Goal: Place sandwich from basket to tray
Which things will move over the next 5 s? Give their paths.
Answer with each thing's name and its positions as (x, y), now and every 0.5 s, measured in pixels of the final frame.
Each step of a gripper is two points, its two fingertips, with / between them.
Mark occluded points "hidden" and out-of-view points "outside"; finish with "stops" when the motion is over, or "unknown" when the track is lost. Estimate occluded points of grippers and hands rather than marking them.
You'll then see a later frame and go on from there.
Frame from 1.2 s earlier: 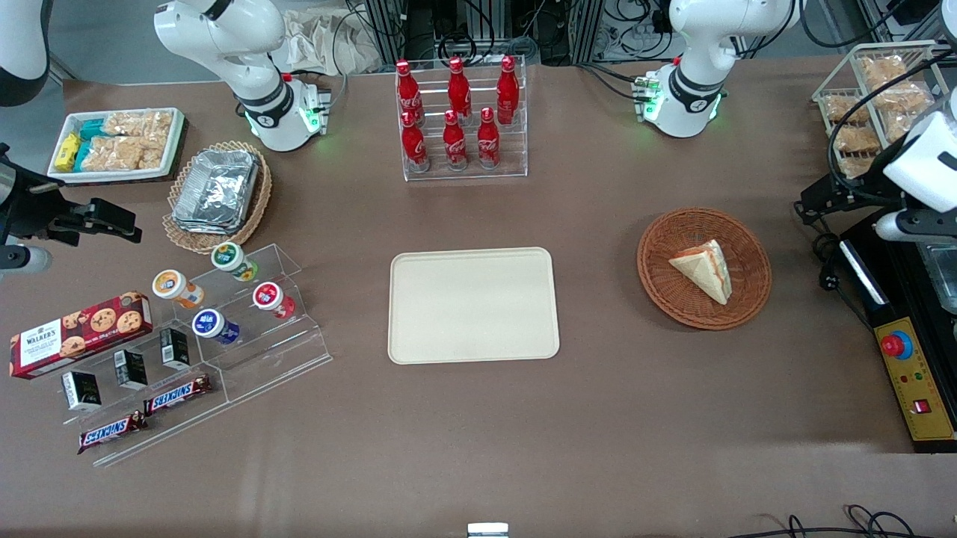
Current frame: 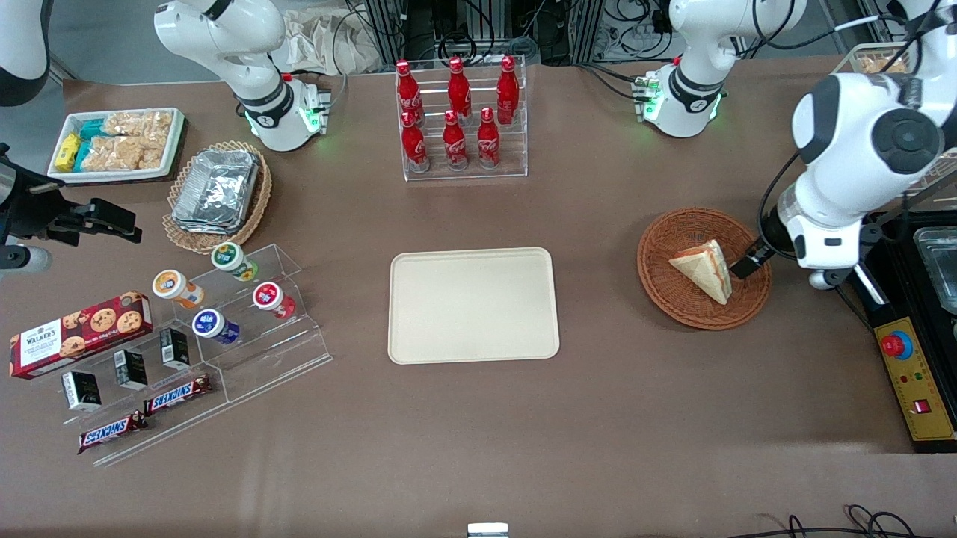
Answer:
triangular sandwich: (704, 269) (704, 269) (704, 269) (706, 269) (715, 261) (727, 248) (597, 263) (535, 293) (529, 306) stops
gripper: (737, 272)/(766, 239) (726, 269)/(750, 237) (706, 270)/(727, 240) (704, 269)/(721, 243) (713, 278)/(722, 266) (722, 237)/(734, 230) (588, 234)/(602, 233) (523, 272)/(534, 272) (527, 294)/(538, 293) (519, 304)/(550, 302) (570, 303)/(619, 288)

